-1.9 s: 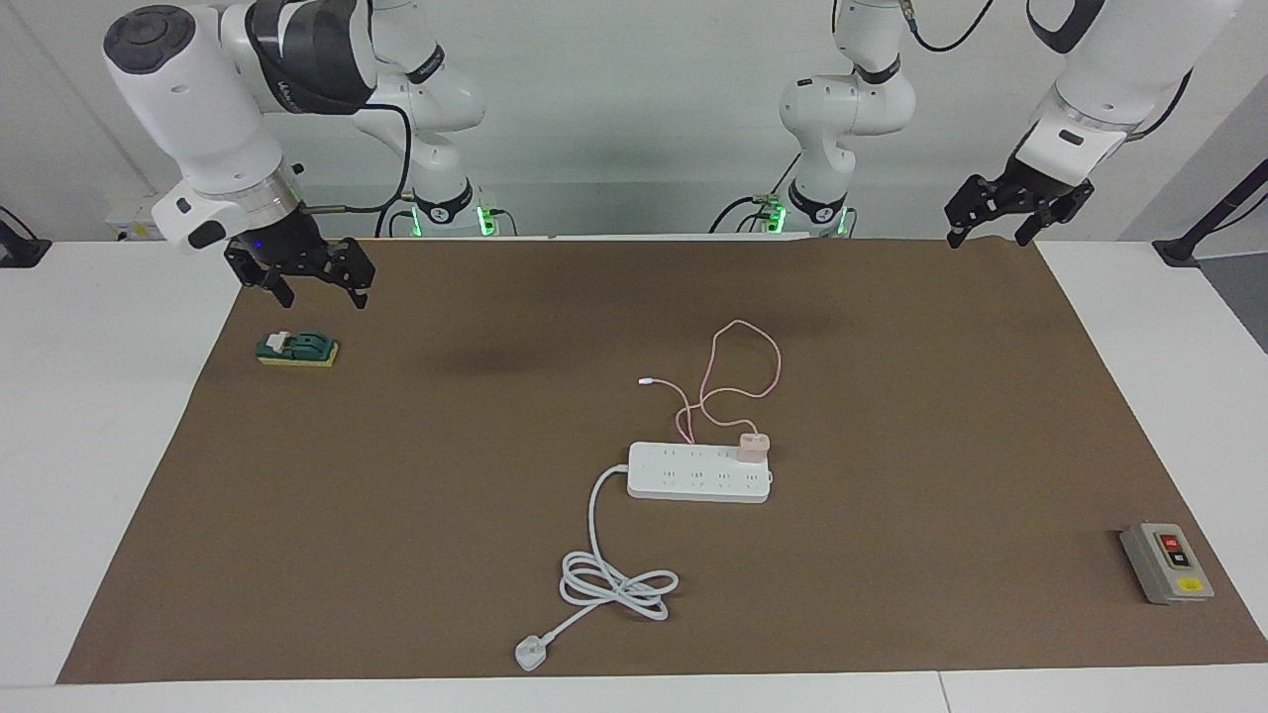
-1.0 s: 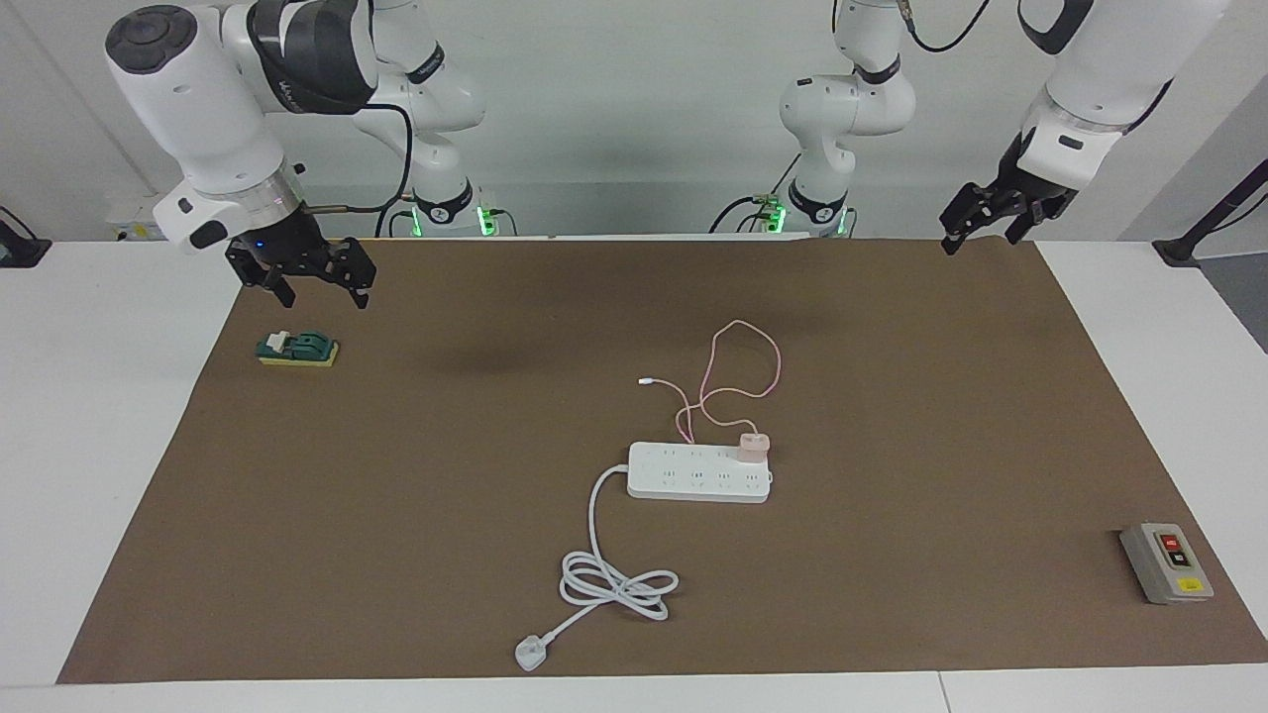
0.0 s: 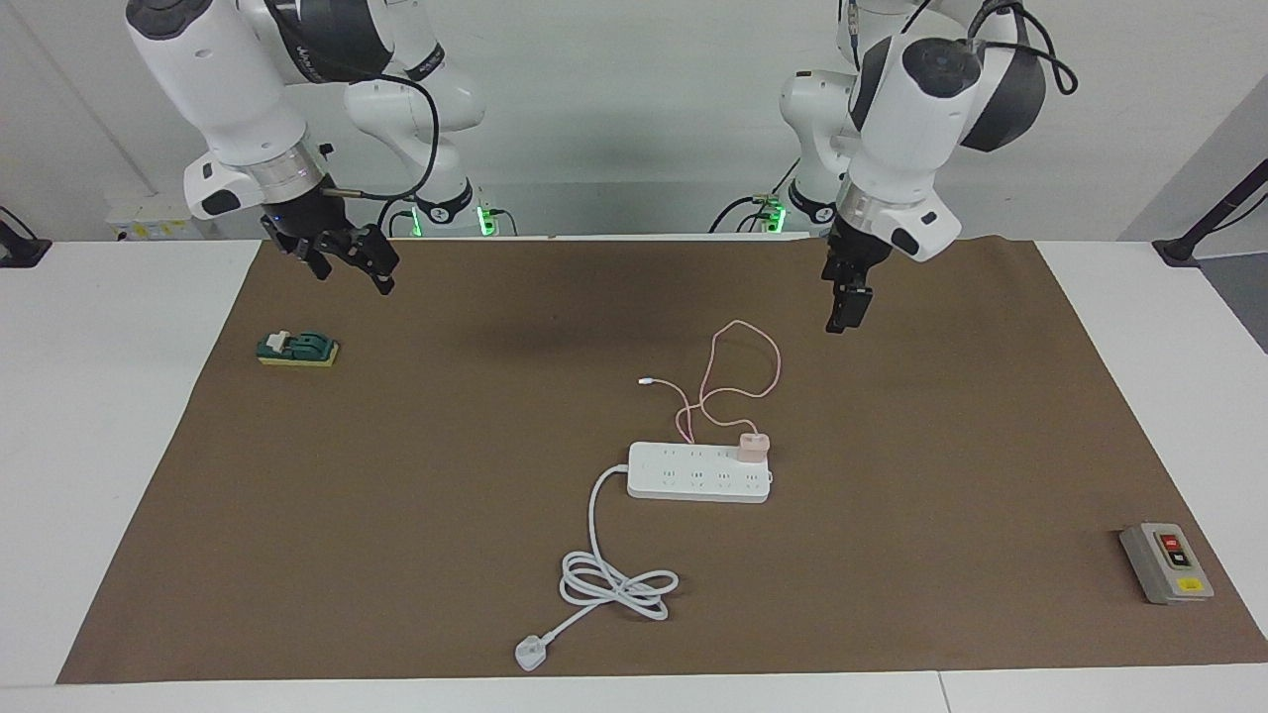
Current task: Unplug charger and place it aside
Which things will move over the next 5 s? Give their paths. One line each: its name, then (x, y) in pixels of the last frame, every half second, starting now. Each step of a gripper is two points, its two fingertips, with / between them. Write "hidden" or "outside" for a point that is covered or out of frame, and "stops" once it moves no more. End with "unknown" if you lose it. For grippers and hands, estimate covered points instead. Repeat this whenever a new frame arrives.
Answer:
robot's left gripper: (837, 328)/(831, 280) (816, 388)/(802, 337) (788, 425)/(774, 373) (769, 445)/(756, 394) (765, 460)/(753, 408) (765, 471)/(753, 422) (760, 470)/(750, 428) (754, 462)/(749, 440) stops
robot's right gripper: (328, 276)/(386, 289) (422, 275)/(452, 310) (498, 314)/(508, 360) (552, 360)/(556, 408) (594, 398)/(596, 448) (614, 432)/(616, 484) (638, 446)/(639, 498) (651, 444)/(656, 495) (657, 444)/(664, 494) (659, 444)/(665, 494) (652, 450)/(653, 502)

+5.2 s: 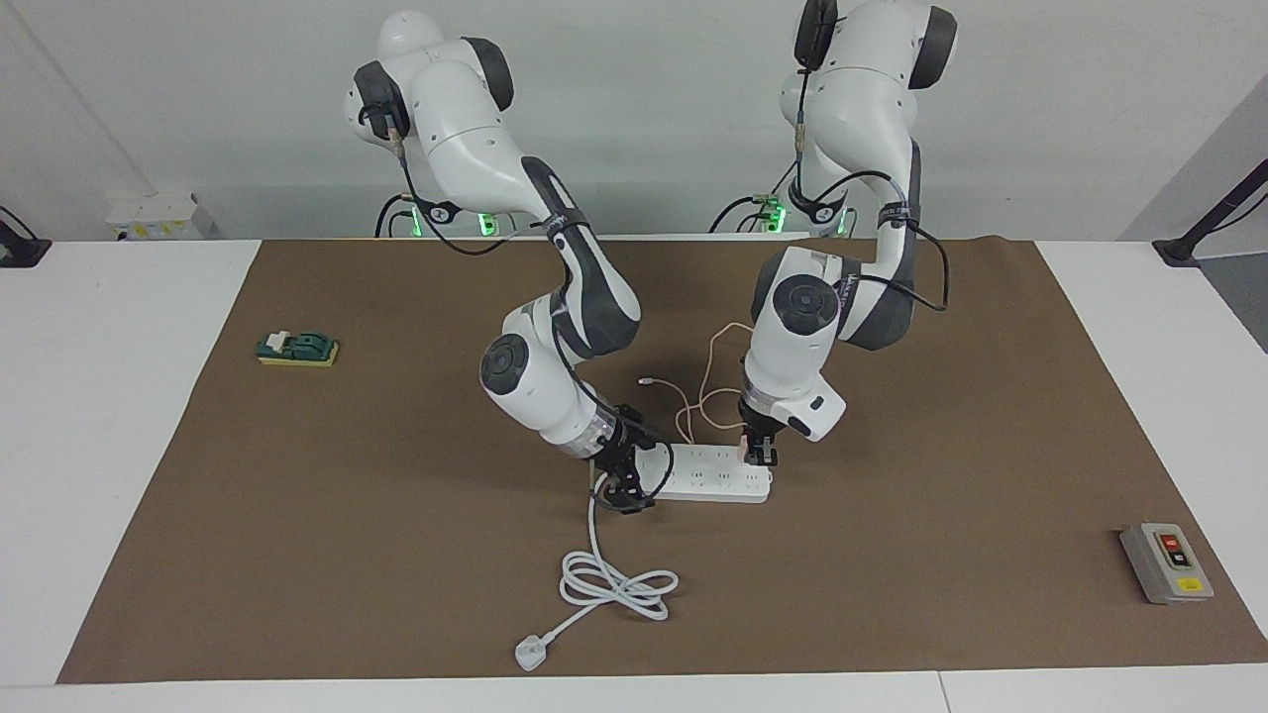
robot's right gripper: (651, 451)/(650, 503) (658, 443)/(656, 496) (669, 434)/(670, 486) (666, 432)/(673, 482) (657, 438)/(670, 485) (650, 445)/(664, 491) (650, 446)/(659, 494) stops

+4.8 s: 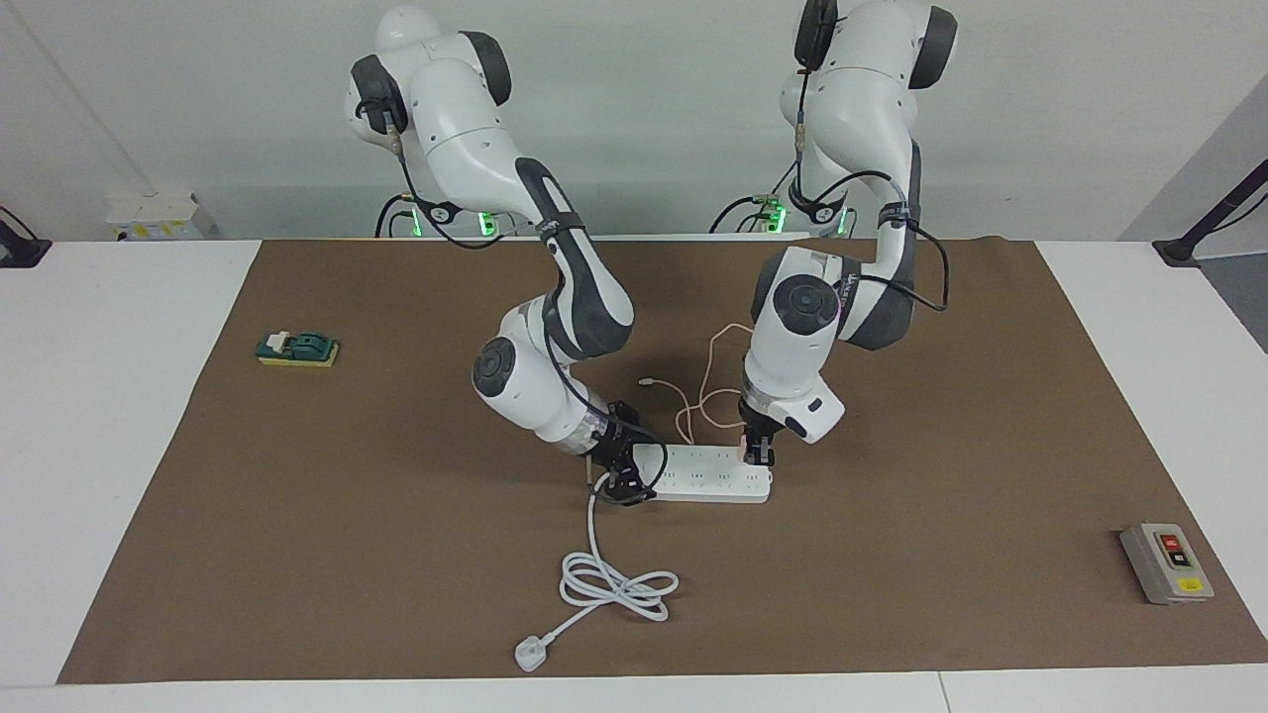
pink charger: (753, 448) (756, 443) (800, 366) (857, 366) (909, 373) (918, 362) (913, 349) (903, 349) (892, 367) stops
robot's left gripper: (752, 460)/(750, 443) (752, 458)/(751, 441) (803, 365)/(804, 346) (855, 372)/(861, 355) (903, 372)/(916, 361) (931, 349)/(948, 347) (903, 344)/(920, 345) (894, 344)/(911, 345) (884, 362)/(900, 363) (883, 362)/(904, 364) (879, 360)/(926, 364)
robot's right gripper: (650, 447)/(652, 495) (650, 447)/(652, 495) (650, 448)/(651, 495) (648, 447)/(650, 498) (645, 444)/(646, 495) (606, 415)/(602, 467) (512, 372)/(509, 424) (445, 326)/(472, 364) (379, 328)/(431, 349) (359, 323)/(421, 330) (330, 326)/(394, 331)

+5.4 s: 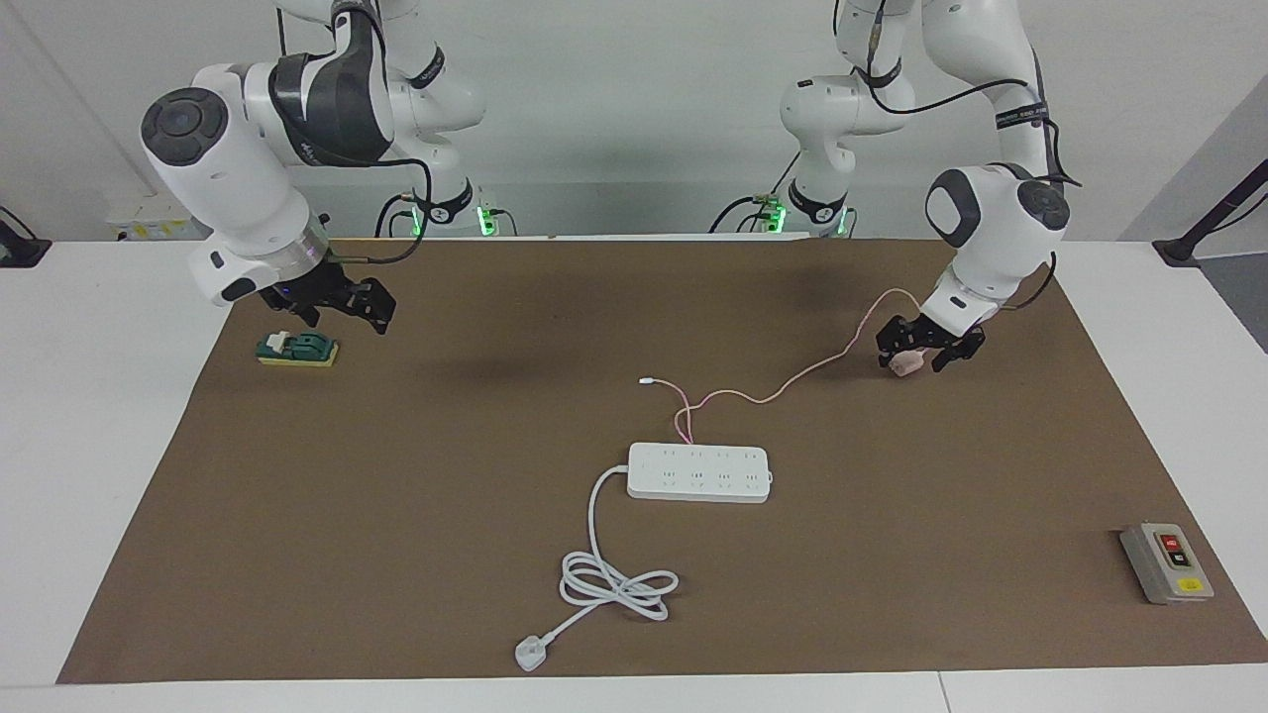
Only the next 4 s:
robot's left gripper: (885, 364)/(934, 368) (913, 343)/(964, 341) (936, 307)/(990, 298) (949, 259)/(1007, 249) stops
robot's right gripper: (319, 321)/(382, 328) (320, 310)/(383, 316) (324, 312)/(387, 316) (311, 331)/(374, 335) (296, 329)/(359, 334) (291, 329)/(356, 331) (253, 319)/(320, 317) stops

